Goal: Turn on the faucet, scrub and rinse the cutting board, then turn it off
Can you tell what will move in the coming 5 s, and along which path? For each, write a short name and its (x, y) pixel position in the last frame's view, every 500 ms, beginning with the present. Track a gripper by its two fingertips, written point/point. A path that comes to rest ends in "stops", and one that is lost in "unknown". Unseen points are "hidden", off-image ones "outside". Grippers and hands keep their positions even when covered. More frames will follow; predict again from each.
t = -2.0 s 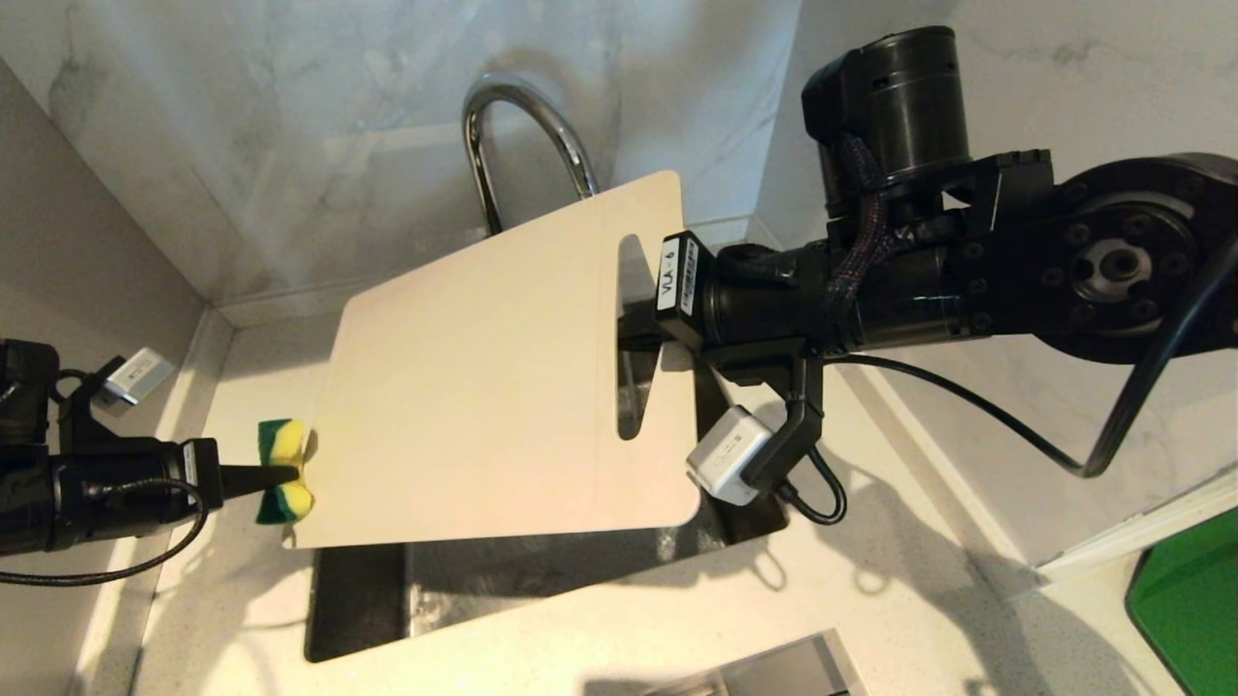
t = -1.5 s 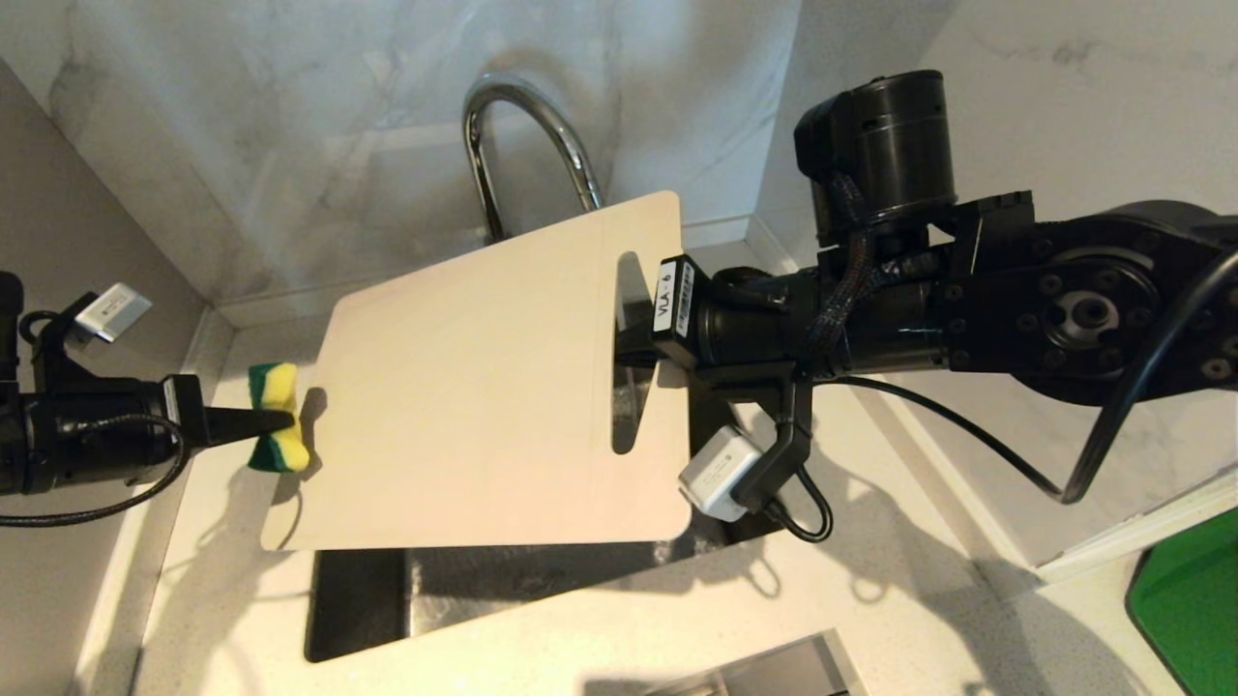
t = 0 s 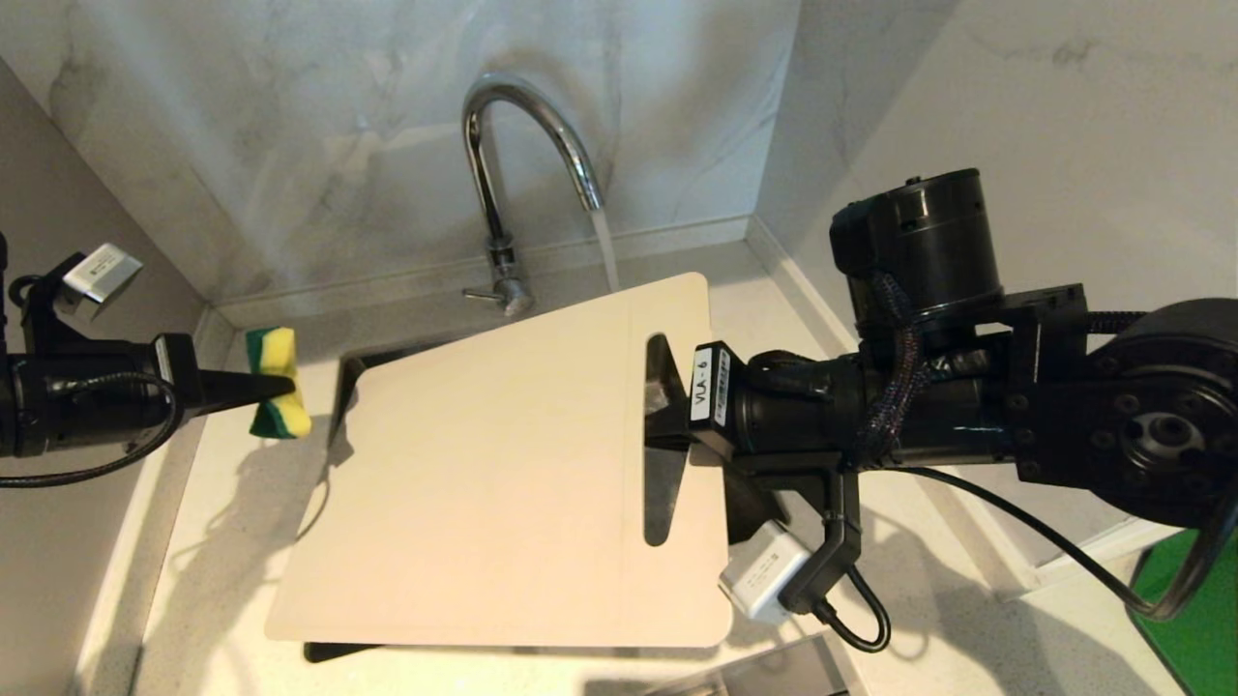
cream cutting board: (524, 478) (556, 486) (593, 488) (642, 477) (714, 472) (787, 482) (814, 497) (865, 513) (909, 524) (916, 537) (908, 545)
yellow and green sponge: (277, 383) (279, 384) (284, 387) (288, 389) (289, 392) (295, 401) (302, 408) (302, 408) (311, 408) (328, 410) (339, 406)
robot's left gripper: (280, 393)/(281, 392) (282, 394)/(283, 393) (288, 395)/(290, 394) (290, 399)/(292, 398) (290, 401)/(292, 400) (297, 409)/(299, 408) (303, 416)/(305, 415) (303, 416)/(304, 415) (314, 416)/(316, 415) (329, 417)/(331, 416) (334, 420)/(335, 419)
robot's right gripper: (640, 435)/(634, 431) (671, 443)/(665, 439) (714, 453)/(709, 447) (775, 436)/(770, 429) (833, 457)/(830, 448) (902, 470)/(900, 460) (924, 513)/(922, 503) (960, 537)/(958, 527) (1001, 548)/(999, 538) (1006, 571)/(1003, 561) (1003, 606)/(1000, 595)

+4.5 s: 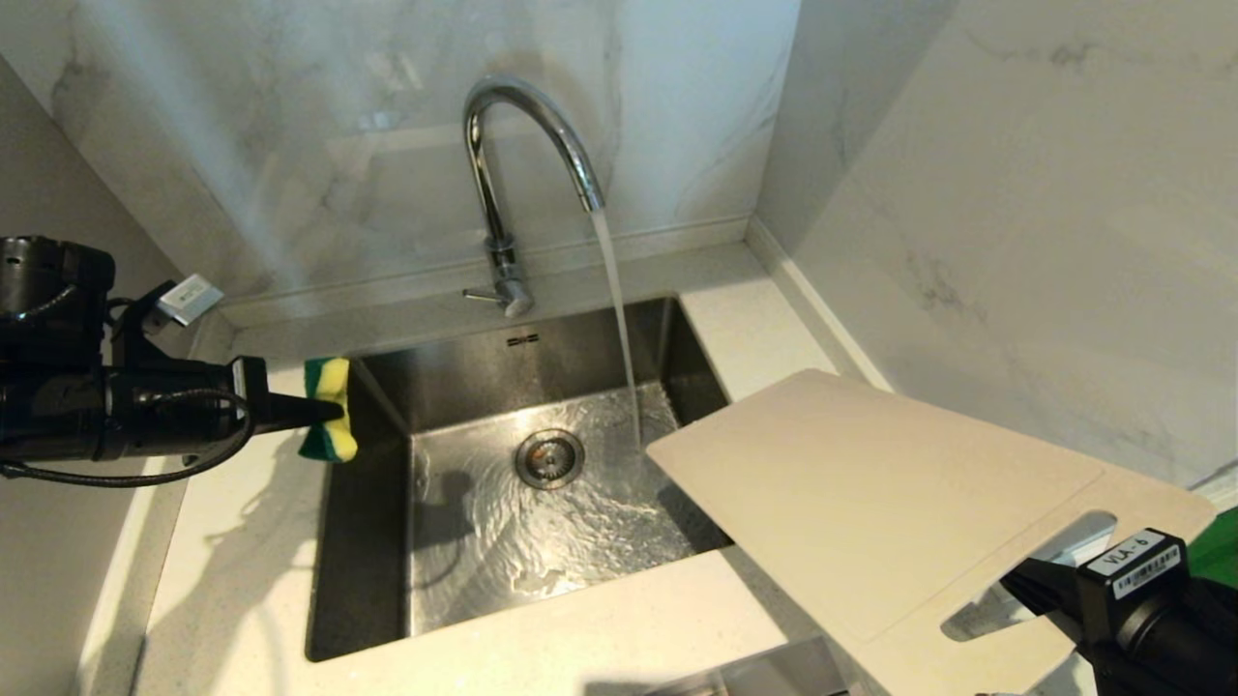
cream cutting board: (917, 537) (907, 546) (898, 554) (887, 560) (877, 565) (858, 568) (838, 572) (821, 576) (807, 577) (796, 576) (788, 575)
yellow and green sponge: (329, 410) (339, 406) (350, 402) (355, 399) (357, 397) (359, 398) (366, 398) (371, 397) (378, 395) (386, 392) (395, 391)
robot's left gripper: (330, 418)/(331, 417) (334, 420)/(335, 419) (350, 417)/(351, 416) (358, 404)/(360, 403) (359, 404)/(361, 403) (362, 406)/(363, 405) (370, 405)/(371, 404) (373, 404)/(374, 403) (379, 403)/(381, 402) (386, 400)/(387, 399) (396, 397)/(398, 396)
robot's right gripper: (1005, 573)/(1002, 563) (1003, 609)/(1000, 598) (994, 667)/(989, 651) outside/(949, 679) outside outside outside outside outside outside outside

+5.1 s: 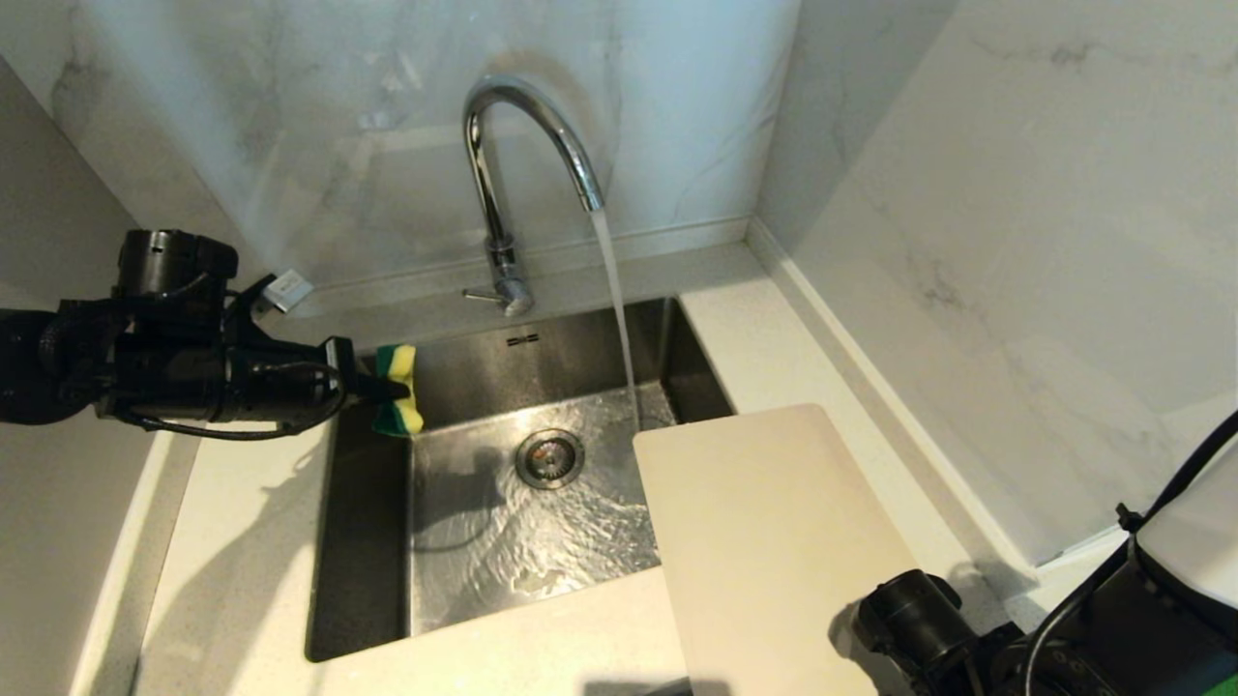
yellow and green sponge: (397, 391) (401, 389) (404, 389) (409, 390) (412, 391) (412, 388) (413, 383) (409, 374) (401, 367) (393, 364) (387, 366)
robot's left gripper: (397, 397)/(399, 396) (401, 395)/(402, 394) (406, 395)/(408, 394) (411, 398)/(412, 397) (414, 398)/(415, 397) (415, 395)/(416, 394) (414, 388)/(416, 387) (412, 381)/(413, 380) (403, 374)/(404, 373) (393, 374)/(395, 373) (388, 371)/(390, 369)
robot's right gripper: outside outside outside outside outside outside outside outside outside outside/(812, 685) outside/(817, 692)

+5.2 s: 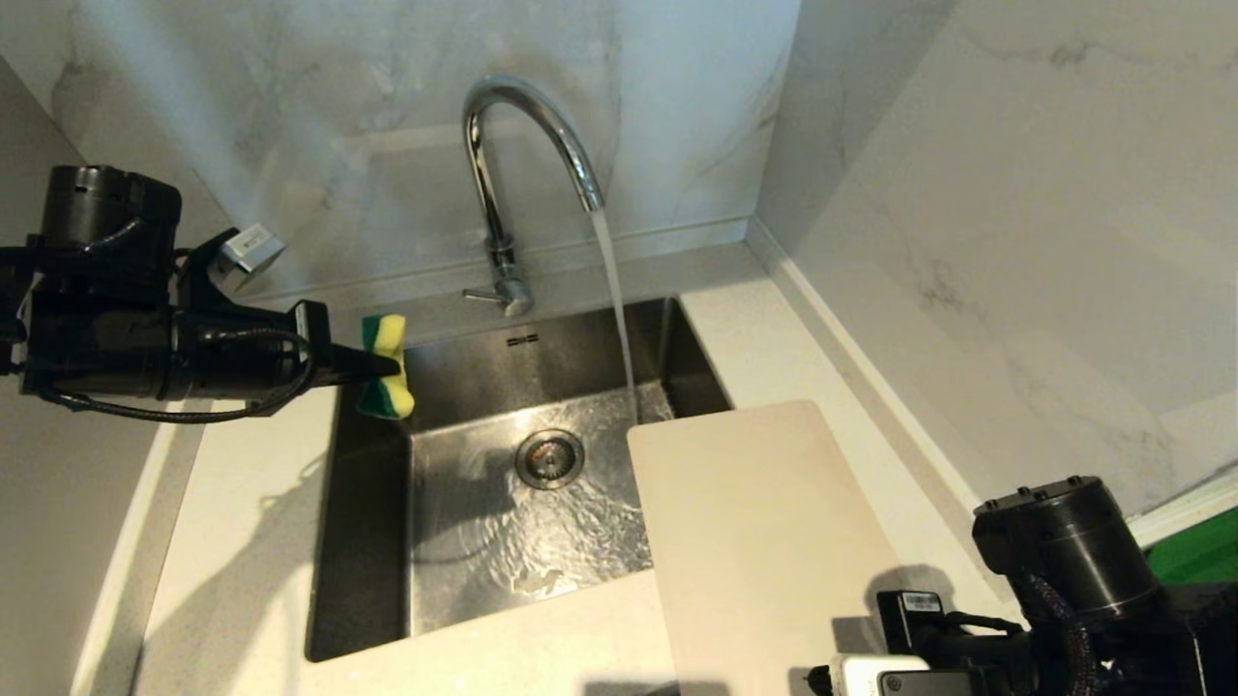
yellow and green sponge: (385, 367) (388, 368) (390, 369) (393, 370) (397, 376) (399, 383) (401, 389) (405, 393) (408, 394) stops
robot's left gripper: (387, 374)/(388, 373) (395, 378)/(396, 377) (393, 377)/(394, 376) (395, 378)/(396, 378) (399, 383)/(401, 382) (400, 392)/(402, 391) (403, 398)/(404, 397) (405, 400)/(407, 399) (408, 402)/(410, 401) stops
robot's right gripper: (822, 690)/(822, 687) (833, 595)/(833, 593) (851, 490)/(852, 489) (945, 388)/(946, 387) (1042, 332)/(1044, 332) (1166, 357)/(1168, 356) outside outside outside outside outside

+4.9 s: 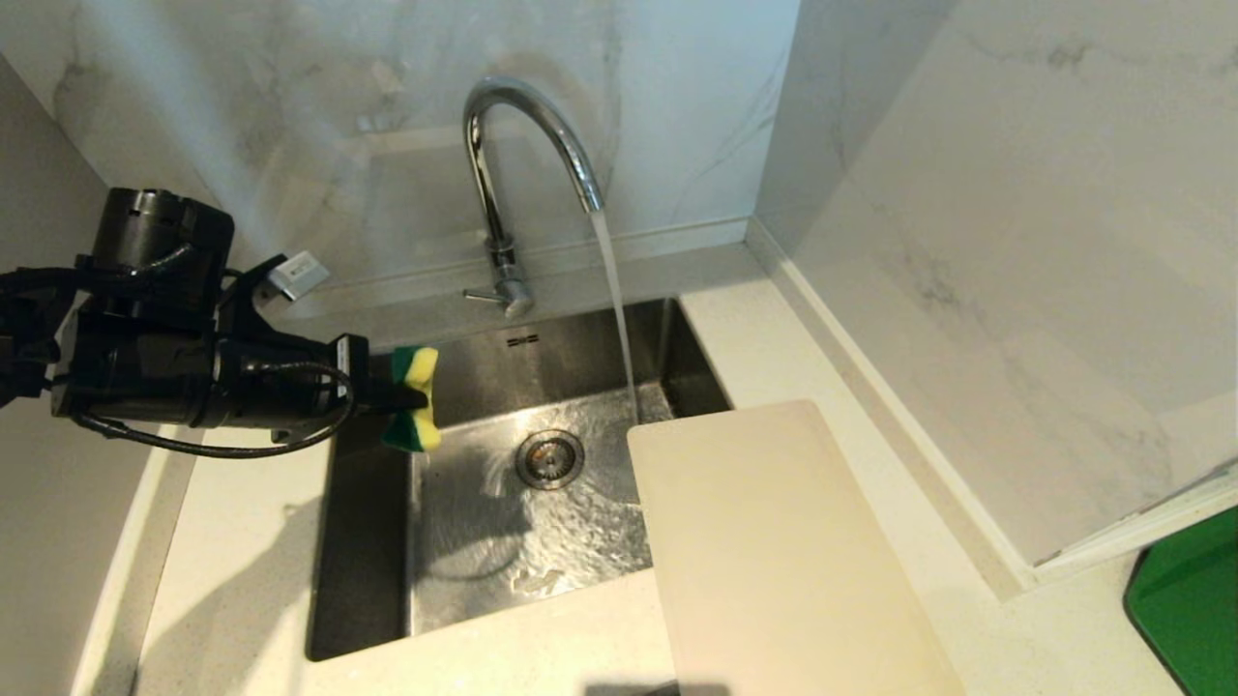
yellow and green sponge: (412, 398) (413, 400) (404, 402) (373, 417) (309, 441) (284, 483) (258, 525) (237, 560) stops
robot's left gripper: (414, 406)/(415, 406) (415, 408)/(417, 407) (405, 409)/(407, 408) (375, 425)/(377, 425) (310, 448)/(312, 448) (226, 517)/(228, 516) (235, 557)/(238, 556) (235, 564)/(243, 563) (193, 573)/(258, 558) (167, 545)/(247, 524) (239, 455)/(243, 454)

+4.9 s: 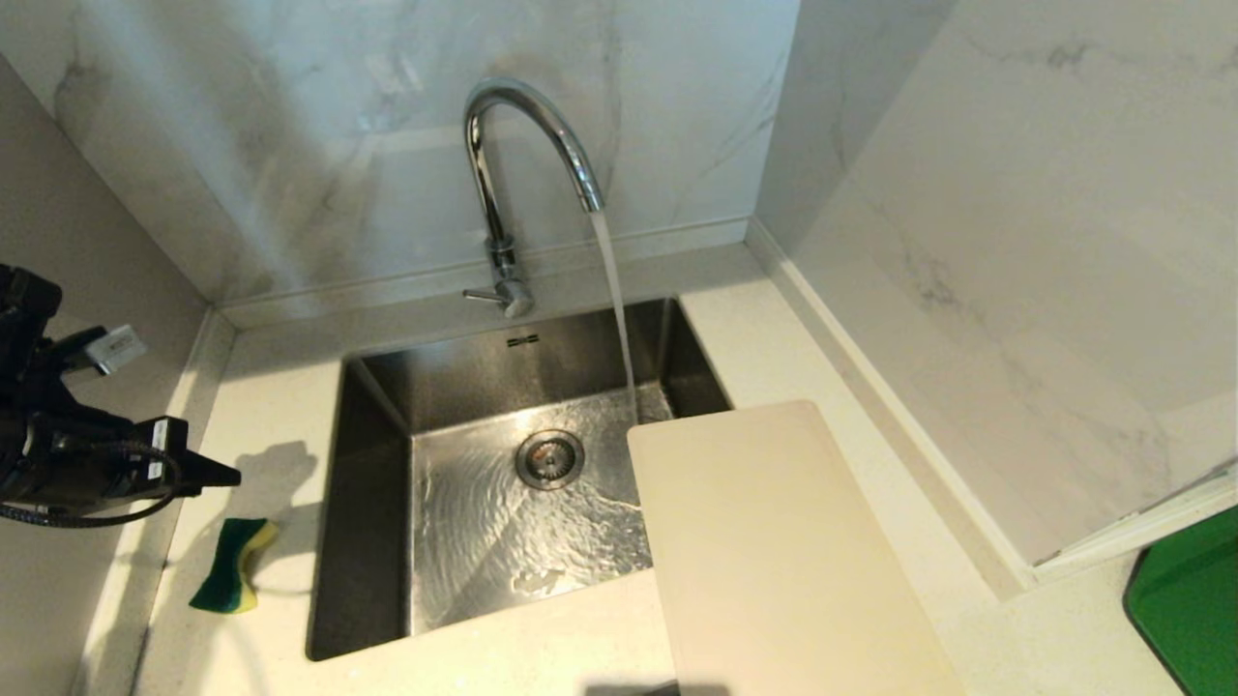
robot's left gripper: (198, 492)/(231, 482) (321, 393)/(323, 392) (417, 312)/(418, 311) (480, 253)/(481, 252) (493, 265)/(494, 265) (505, 285)/(507, 284) (505, 294)/(506, 294) (488, 287)/(489, 287) (472, 280)/(473, 280) (462, 279)/(464, 278) (461, 274)/(463, 273)

